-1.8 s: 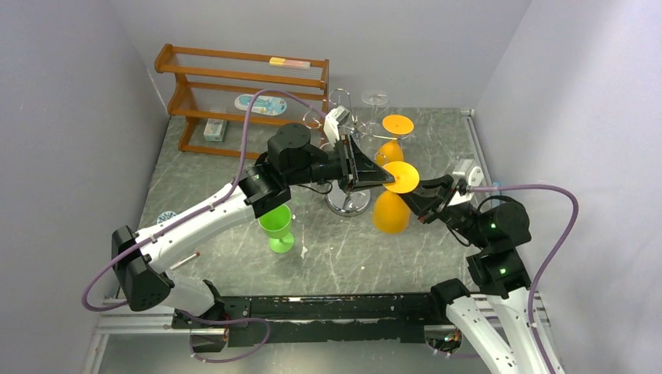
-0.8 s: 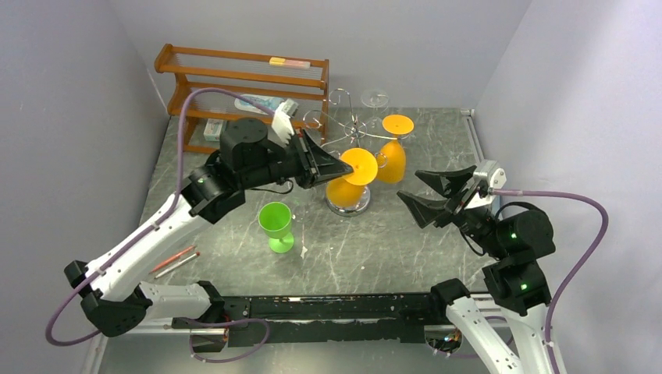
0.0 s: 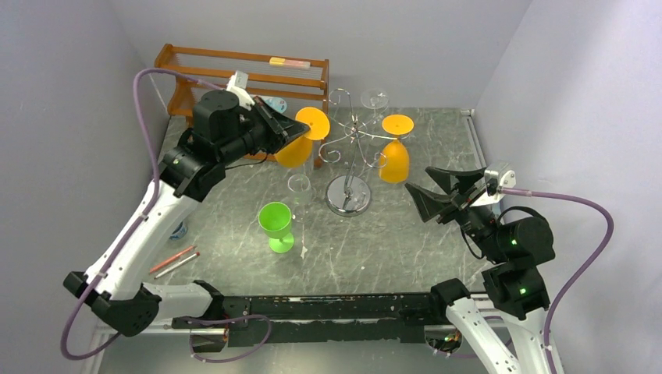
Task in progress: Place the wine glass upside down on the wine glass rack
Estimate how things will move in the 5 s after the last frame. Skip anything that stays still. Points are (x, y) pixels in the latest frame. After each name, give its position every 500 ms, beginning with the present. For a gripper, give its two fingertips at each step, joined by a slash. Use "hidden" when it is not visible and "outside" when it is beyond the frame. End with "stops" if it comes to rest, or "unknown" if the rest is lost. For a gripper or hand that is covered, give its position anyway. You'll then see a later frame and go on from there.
orange wine glass: (300, 143) (318, 138) (327, 136) (326, 132) (319, 123) (309, 123) (321, 138) (332, 151) stops
robot's left gripper: (308, 128)/(308, 128) (327, 126)/(327, 126) (328, 120)/(328, 120) (327, 122)/(327, 122) (320, 116)/(321, 116) (309, 116)/(310, 116) (295, 129)/(304, 123) (266, 142)/(289, 135) (273, 154)/(294, 148) (278, 155)/(297, 149) (285, 161)/(300, 158)

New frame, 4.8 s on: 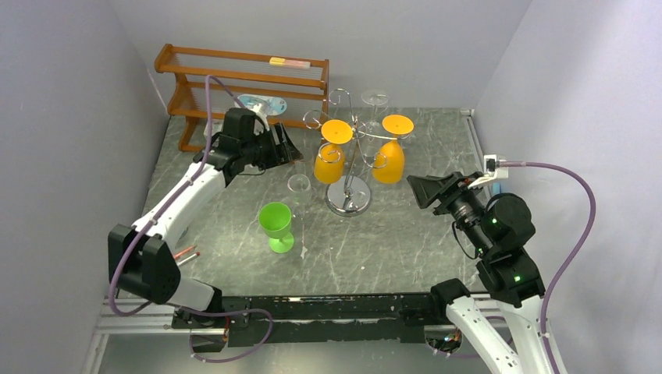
orange wine glass: (332, 154) (332, 154) (332, 154) (332, 154) (332, 154) (332, 154) (332, 154) (332, 152) (320, 141) (315, 126) (308, 125)
clear champagne flute: (304, 169) (298, 170) (280, 170) (265, 177) (263, 182) stops
robot's left gripper: (284, 161)/(301, 156) (284, 153)/(291, 152) (272, 152)/(273, 152) (250, 164)/(251, 164) (234, 156)/(257, 158) (265, 131)/(290, 127) (314, 136)/(328, 127) (329, 135)/(333, 133) (328, 128)/(329, 128) (316, 113)/(317, 113) (310, 109)/(310, 109)

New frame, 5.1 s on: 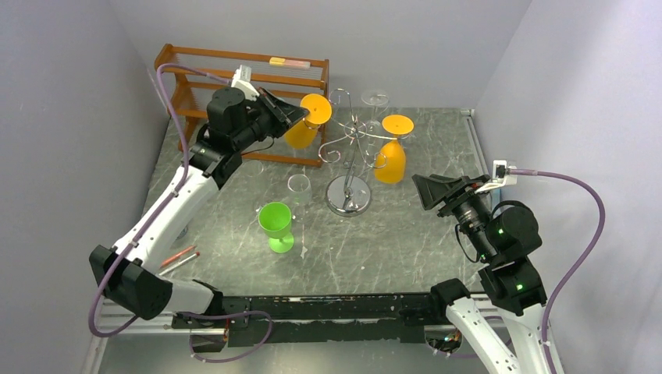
orange wine glass: (306, 125) (314, 134) (315, 142) stops
clear champagne flute: (263, 185) (263, 185) (263, 185) (263, 185) (263, 185) (263, 185) (261, 176) (270, 134) (283, 90) (308, 70) (336, 73)
robot's left gripper: (306, 111)/(306, 111) (307, 125)/(307, 125) (288, 144)/(304, 132) (246, 149)/(272, 147) (251, 170)/(272, 170) (260, 171)/(269, 172) (262, 160)/(264, 160) (231, 114)/(233, 114) (223, 84)/(225, 83) (306, 74)/(306, 74) (322, 80)/(322, 80)
robot's right gripper: (416, 175)/(431, 174) (416, 175)/(430, 175) (416, 175)/(431, 176) (417, 169)/(432, 173) (413, 167)/(427, 173) (408, 167)/(423, 172) (406, 165)/(419, 169) (398, 157)/(412, 160) (387, 123)/(397, 125) (375, 81)/(380, 85) (374, 68)/(378, 77)

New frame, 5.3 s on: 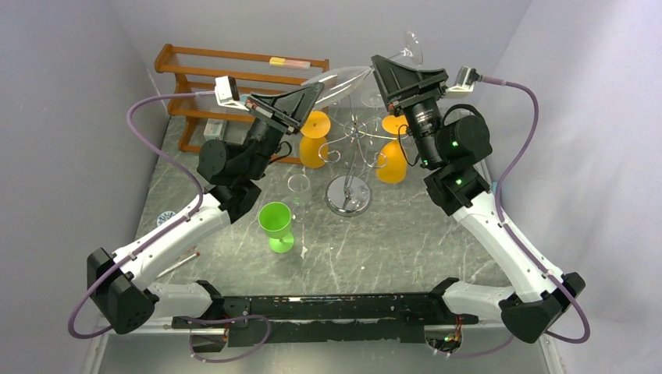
clear champagne flute: (354, 75) (352, 79) (350, 84) (367, 116) (389, 154) (410, 190) (388, 185) (374, 183) (366, 182) stops
robot's left gripper: (322, 84)/(321, 84) (318, 88)/(318, 88) (320, 91)/(318, 91) (298, 119)/(301, 120) (285, 152)/(306, 156) (286, 156)/(310, 161) (291, 160)/(314, 165) (296, 163)/(319, 167) (298, 164)/(322, 168) stops
robot's right gripper: (375, 56)/(376, 65) (374, 55)/(373, 59) (369, 62)/(369, 62) (396, 66)/(396, 66) (416, 126)/(417, 126) (403, 183)/(404, 183) (387, 170)/(388, 170) (376, 171)/(377, 171) (371, 170)/(372, 169) (362, 173)/(363, 173) (365, 178)/(366, 177)

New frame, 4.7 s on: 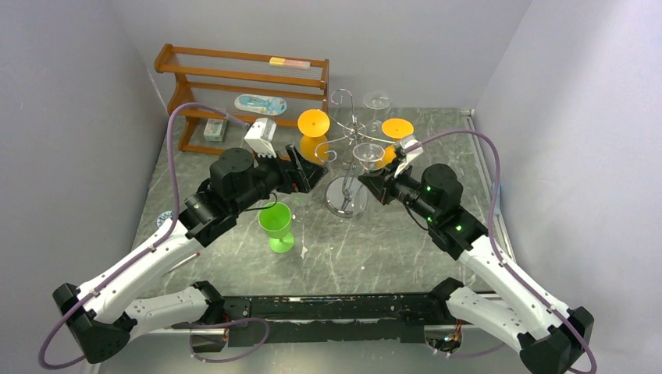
green wine glass: (277, 226) (277, 226) (277, 226) (277, 226) (277, 226) (277, 226) (260, 199) (244, 150) (264, 118) (293, 98) (293, 97)
robot's left gripper: (302, 166)/(326, 169) (302, 165)/(326, 168) (292, 170)/(317, 174) (274, 195)/(300, 204) (280, 217)/(298, 223) (290, 224)/(294, 226) (272, 198)/(272, 199) (217, 145)/(218, 145) (257, 125)/(257, 125) (266, 112)/(266, 112) (268, 113)/(268, 113)
robot's right gripper: (362, 175)/(363, 174) (370, 178)/(371, 177) (369, 175)/(371, 175) (373, 182)/(385, 178) (392, 197)/(403, 195) (392, 201)/(403, 201) (400, 180)/(411, 180) (382, 161)/(391, 160) (360, 136)/(363, 135) (343, 114)/(343, 113) (326, 93)/(326, 90)

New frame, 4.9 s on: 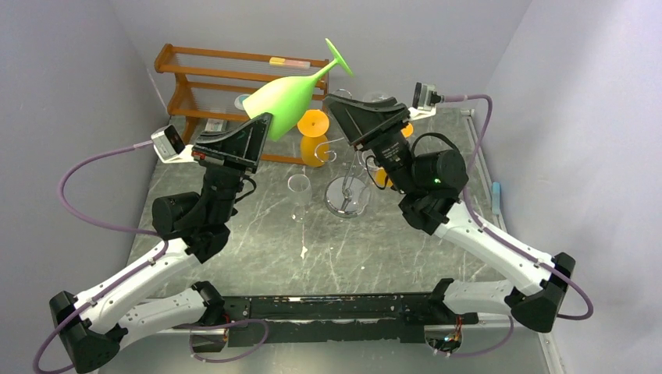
green wine glass: (293, 97) (295, 98) (294, 100) (298, 112) (315, 145) (329, 185) (334, 194) (337, 197) (339, 193) (343, 188) (346, 181)
robot's left gripper: (269, 113)/(269, 113) (271, 115)/(271, 115) (270, 121)/(270, 121) (270, 124)/(267, 128) (261, 155)/(268, 156) (249, 176)/(270, 175) (289, 177)/(301, 175) (320, 178)/(322, 174) (330, 182)/(330, 181) (333, 178)/(333, 178) (336, 167)/(336, 166)
robot's right gripper: (327, 98)/(327, 95) (317, 79)/(318, 79) (315, 77)/(315, 77) (312, 78)/(312, 78) (338, 114)/(338, 114) (329, 168)/(329, 168) (335, 174)/(335, 174) (332, 182)/(332, 181) (331, 186)/(332, 185) (340, 196)/(352, 179) (371, 207)/(381, 188)

